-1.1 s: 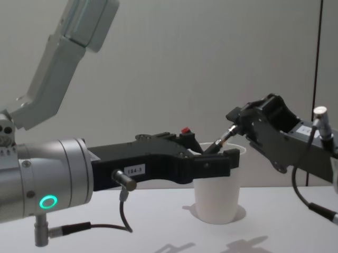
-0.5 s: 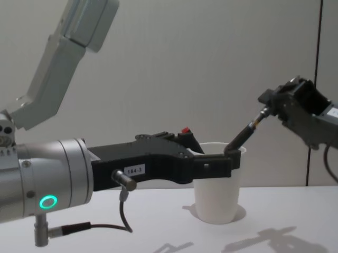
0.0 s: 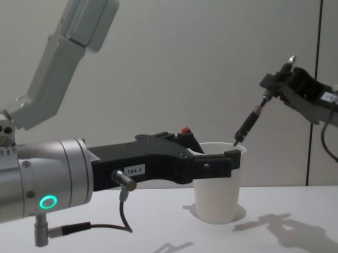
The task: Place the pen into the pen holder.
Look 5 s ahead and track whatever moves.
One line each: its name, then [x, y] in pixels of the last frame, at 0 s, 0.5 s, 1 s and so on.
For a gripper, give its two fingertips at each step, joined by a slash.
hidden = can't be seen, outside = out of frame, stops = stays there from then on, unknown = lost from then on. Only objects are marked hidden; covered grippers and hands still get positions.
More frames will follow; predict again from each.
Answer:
black pen with silver tip: [265, 101] [244, 90] [224, 93] [221, 103] [223, 106] [222, 109] [224, 125] [217, 140] [211, 155] [204, 171] [204, 171]
left gripper: [236, 159]/[188, 139] [236, 159]/[188, 139] [236, 159]/[188, 139] [236, 159]/[188, 139] [236, 159]/[188, 139] [236, 159]/[188, 139] [236, 159]/[188, 139] [232, 158]/[185, 138] [229, 157]/[181, 138] [226, 156]/[178, 137] [200, 146]/[152, 127]
right gripper: [270, 89]/[265, 81] [246, 77]/[242, 71] [221, 77]/[223, 74] [215, 88]/[219, 85] [217, 91]/[221, 89] [214, 93]/[221, 90] [212, 99]/[224, 95] [217, 96]/[237, 91] [221, 93]/[251, 88] [226, 90]/[264, 84] [248, 110]/[289, 103]

